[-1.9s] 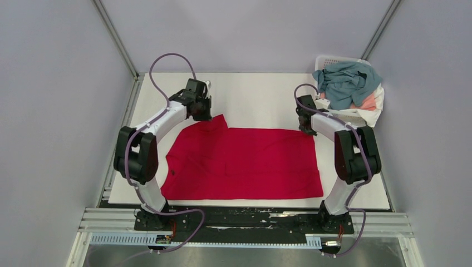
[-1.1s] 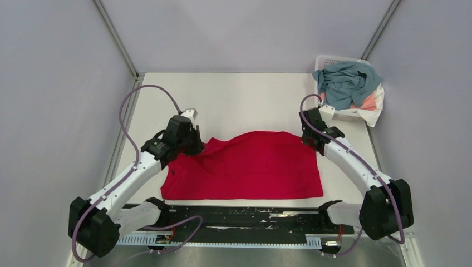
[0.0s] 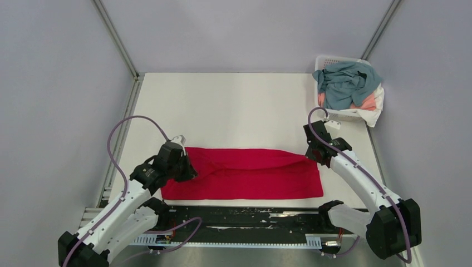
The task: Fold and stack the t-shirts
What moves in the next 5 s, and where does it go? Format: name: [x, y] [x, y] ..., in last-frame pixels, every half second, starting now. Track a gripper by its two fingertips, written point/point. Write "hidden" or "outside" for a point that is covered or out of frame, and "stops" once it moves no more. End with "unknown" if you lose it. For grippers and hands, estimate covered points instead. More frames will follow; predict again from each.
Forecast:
red t-shirt: [242, 174] [241, 174] [241, 174] [241, 171] [243, 157] [239, 145] [225, 147] stops
robot's left gripper: [197, 174]/[197, 174] [194, 181]/[196, 181] [191, 197]/[207, 190] [201, 170]/[218, 162] [206, 137]/[219, 126] [209, 99]/[224, 95] [210, 94]/[222, 88] [215, 90]/[224, 81] [214, 86]/[224, 78] [226, 131]/[245, 133] [226, 192]/[241, 204]
robot's right gripper: [315, 155]/[315, 156] [315, 165]/[318, 166] [316, 153]/[336, 168] [286, 148]/[306, 155] [275, 154]/[294, 160] [256, 176]/[274, 175] [227, 192]/[244, 183] [242, 207]/[257, 197] [252, 192]/[269, 186] [257, 193]/[271, 191] [259, 199]/[266, 198]

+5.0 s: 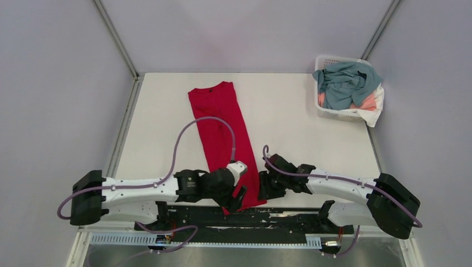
red t-shirt: [226, 147] [226, 147] [225, 145] [222, 137] [222, 128] [222, 125] [222, 124] [222, 123] [222, 122] [222, 122] [226, 135]
robot's left gripper: [227, 193]/[241, 205] [227, 207]/[235, 215] [228, 207]/[228, 207] [224, 175]/[224, 175] [213, 144]/[213, 144] [209, 131]/[209, 131] [201, 128]/[220, 129] [211, 162]/[228, 167] [214, 162]/[222, 164] [217, 161]/[217, 161] [226, 175]/[226, 175]
robot's right gripper: [259, 199]/[266, 198] [263, 199]/[264, 199] [263, 197]/[263, 197] [253, 165]/[253, 165] [246, 128]/[246, 128] [243, 117]/[243, 117] [238, 114]/[256, 117] [250, 144]/[267, 147] [249, 148]/[262, 152] [251, 147]/[257, 148] [262, 156]/[262, 156]

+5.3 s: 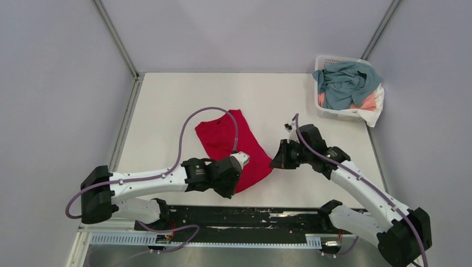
red t-shirt: [233, 151] [235, 146] [235, 144] [233, 143] [232, 142] [231, 141] [231, 140] [231, 140] [232, 138] [229, 131] [202, 114]
robot's left gripper: [233, 192]/[233, 192] [229, 170]/[229, 170] [215, 143]/[215, 143] [211, 135]/[211, 135] [196, 137]/[213, 134] [213, 124]/[230, 120] [207, 133]/[223, 126] [199, 124]/[216, 117] [201, 150]/[213, 143] [209, 130]/[209, 130] [184, 109]/[184, 109]
robot's right gripper: [271, 165]/[271, 165] [267, 142]/[267, 142] [254, 119]/[255, 119] [250, 116]/[251, 116] [243, 113]/[249, 114] [234, 112]/[247, 115] [229, 112]/[241, 119] [244, 103]/[259, 108] [268, 127]/[285, 133] [275, 126]/[294, 132] [285, 127]/[306, 133]

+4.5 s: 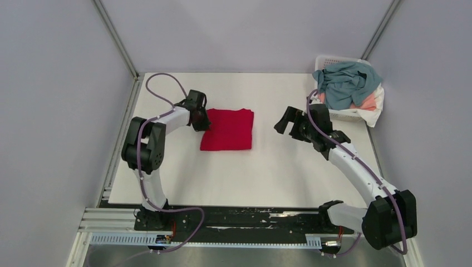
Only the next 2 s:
red t-shirt: [228, 130] [200, 113] [168, 98] [165, 99] [164, 99]
robot's left gripper: [208, 129]/[208, 129] [182, 108]/[182, 108] [148, 94]/[148, 94] [139, 94]/[153, 94] [141, 82]/[161, 75]
robot's right gripper: [276, 126]/[294, 132] [285, 127]/[306, 133] [289, 128]/[310, 133] [289, 128]/[310, 133] [295, 135]/[316, 142]

